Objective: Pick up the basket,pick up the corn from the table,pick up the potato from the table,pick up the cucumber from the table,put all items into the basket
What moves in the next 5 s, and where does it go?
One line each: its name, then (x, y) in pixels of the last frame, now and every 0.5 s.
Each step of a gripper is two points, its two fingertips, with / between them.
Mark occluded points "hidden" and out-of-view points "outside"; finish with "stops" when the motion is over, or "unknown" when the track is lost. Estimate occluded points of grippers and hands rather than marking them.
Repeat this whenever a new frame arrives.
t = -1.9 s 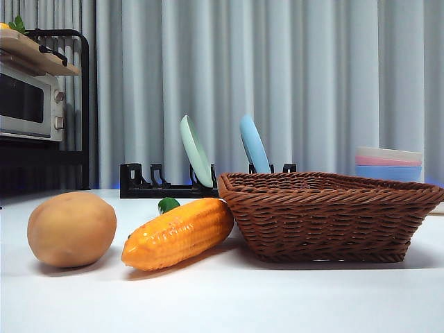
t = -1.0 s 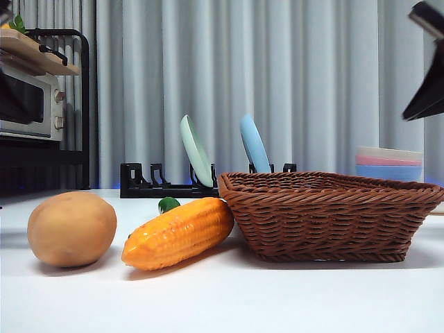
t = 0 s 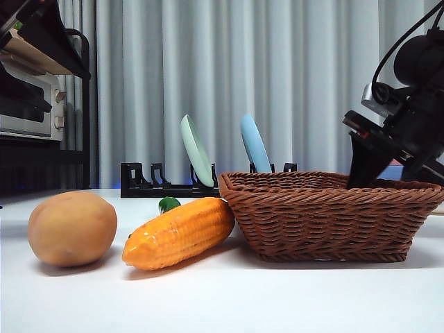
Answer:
brown wicker basket: (328, 215) (343, 141) (341, 90) (340, 61) (331, 98) (286, 119) (273, 123) (290, 116) (307, 105) stops
orange-yellow corn cob: (180, 234) (180, 234) (180, 234) (180, 234) (180, 234) (180, 234) (180, 234) (180, 234) (180, 234) (177, 227) (172, 210)
green cucumber: (158, 219) (158, 219) (158, 219) (152, 218) (136, 88) (199, 62) hidden (255, 113) (275, 103) stops
left gripper: (51, 110)/(90, 78) (79, 131)/(126, 98) (120, 185)/(167, 164) (151, 214)/(183, 206) (141, 80)/(167, 79) (205, 50)/(232, 49) (225, 82)/(275, 55) outside (153, 108)/(222, 80) (166, 215)/(227, 225) (175, 199)/(220, 207)
right gripper: (346, 196)/(375, 203) (366, 120)/(373, 122) (366, 70)/(373, 73) (366, 40)/(373, 43) (355, 74)/(362, 77) (314, 92)/(321, 95) (302, 94)/(309, 98) (315, 96)/(322, 99) (333, 87)/(340, 89) stops

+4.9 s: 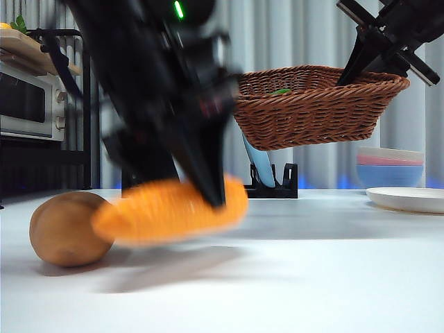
brown wicker basket: (309, 106) (308, 115) (293, 125) (286, 122) (303, 119) (305, 119) (304, 118) (290, 116) (265, 115) (259, 116) (240, 163)
orange-yellow corn cob: (172, 210) hidden (241, 99) (227, 113) (248, 114) (251, 113) (250, 112) (234, 109) (205, 108) hidden hidden
tan potato: (72, 230) (72, 230) (72, 230) (72, 230) (72, 230) (72, 229) (71, 190) (70, 166) hidden (232, 86) hidden
left gripper: (175, 199)/(220, 207) outside (228, 96)/(267, 91) (209, 77)/(265, 54) (34, 47)/(77, 38) (24, 179)/(121, 169) (21, 184)/(125, 172) (19, 187)/(127, 173) outside (211, 85)/(264, 71) outside
right gripper: (335, 87)/(342, 90) (335, 92)/(342, 95) (315, 97)/(322, 101) (310, 93)/(317, 96) (326, 94)/(333, 97) (328, 94)/(335, 97) (327, 94)/(334, 97) (313, 92)/(320, 95) (291, 86)/(298, 90) (288, 84)/(295, 87) (284, 135)/(291, 139)

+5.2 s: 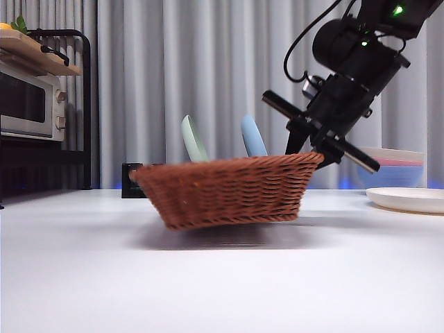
brown wicker basket: (229, 191) (224, 211) stops
right gripper: (282, 165)/(289, 169) (273, 153)/(320, 178) outside outside (410, 74)/(415, 80) (411, 76)/(416, 83) (411, 76)/(416, 83) (411, 76)/(416, 83) (412, 76)/(416, 83) (413, 76)/(418, 83) (441, 49)/(443, 55)

